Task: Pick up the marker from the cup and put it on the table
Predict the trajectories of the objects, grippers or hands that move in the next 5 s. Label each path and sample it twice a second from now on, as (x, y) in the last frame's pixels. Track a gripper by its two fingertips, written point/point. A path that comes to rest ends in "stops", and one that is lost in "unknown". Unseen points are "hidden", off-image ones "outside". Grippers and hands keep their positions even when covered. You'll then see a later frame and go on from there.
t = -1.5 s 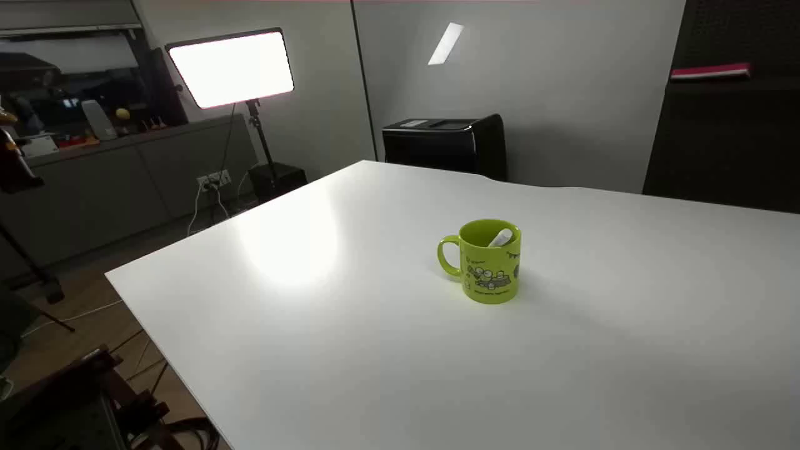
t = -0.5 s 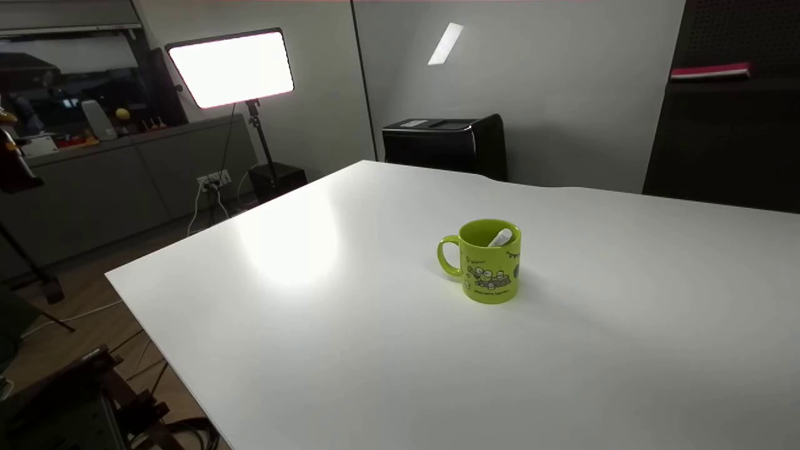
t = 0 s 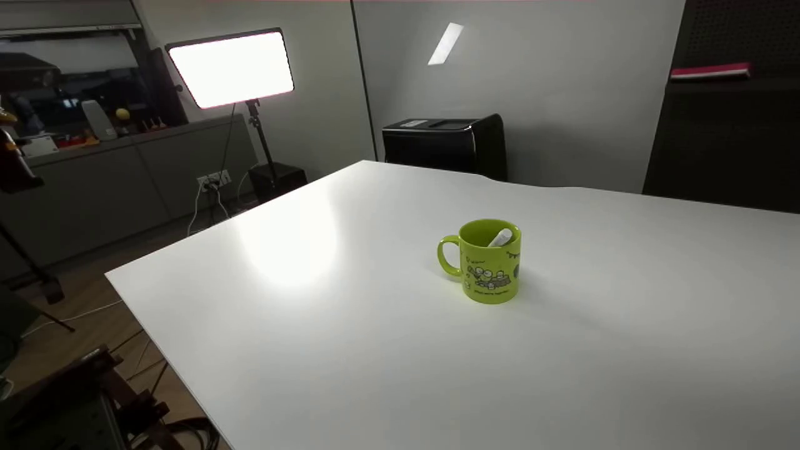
gripper: outside outside (638, 61)/(501, 78) (604, 104)/(485, 114) (604, 103)/(485, 113) (608, 130)/(496, 136) (583, 147)/(489, 148) (547, 189)/(470, 183) (545, 218)/(475, 211) stops

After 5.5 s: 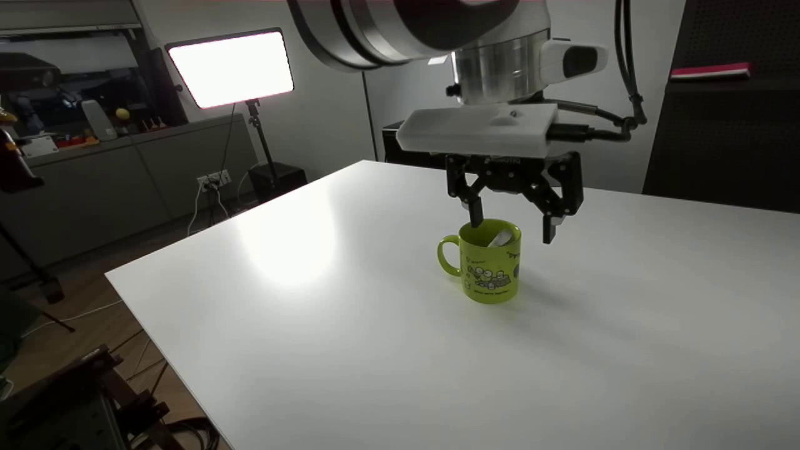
gripper: (547, 238)/(481, 225) (539, 248)/(478, 231) (534, 243)/(476, 226) (535, 244)/(477, 227) (533, 249)/(475, 231) (532, 249)/(475, 231) (531, 249)/(474, 231) (532, 247)/(475, 229) (519, 250)/(488, 240) (516, 244)/(499, 240) (514, 243)/(501, 240)

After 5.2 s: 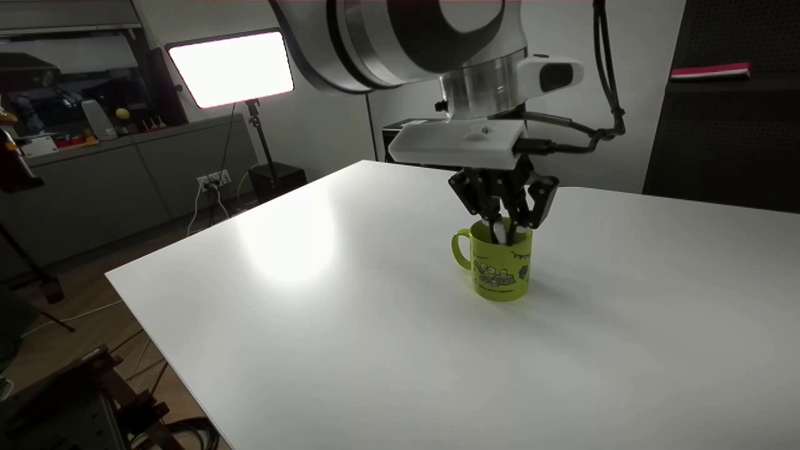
white marker with blue cap: (502, 256) (510, 231) (521, 199) (527, 170) (511, 151) (449, 165) (422, 183) (403, 203) (385, 222) (386, 233) (390, 242)
gripper: (514, 243)/(501, 240) (522, 232)/(508, 229) (531, 191)/(517, 190) (538, 147)/(524, 148) (520, 131)/(506, 132) (455, 147)/(443, 148) (406, 173)/(396, 173) (386, 198)/(375, 197) (391, 208)/(380, 207) (395, 218)/(384, 217) (399, 219)/(388, 218)

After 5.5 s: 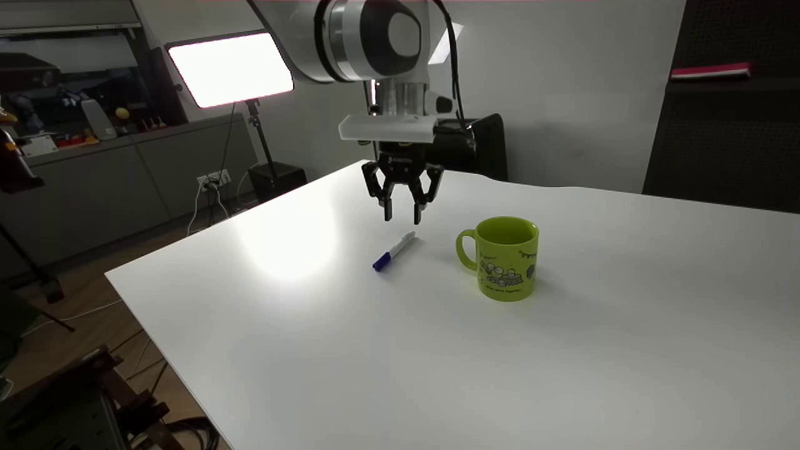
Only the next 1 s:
gripper: (417, 222)/(390, 219) (446, 193)/(401, 194) (463, 162)/(414, 166)

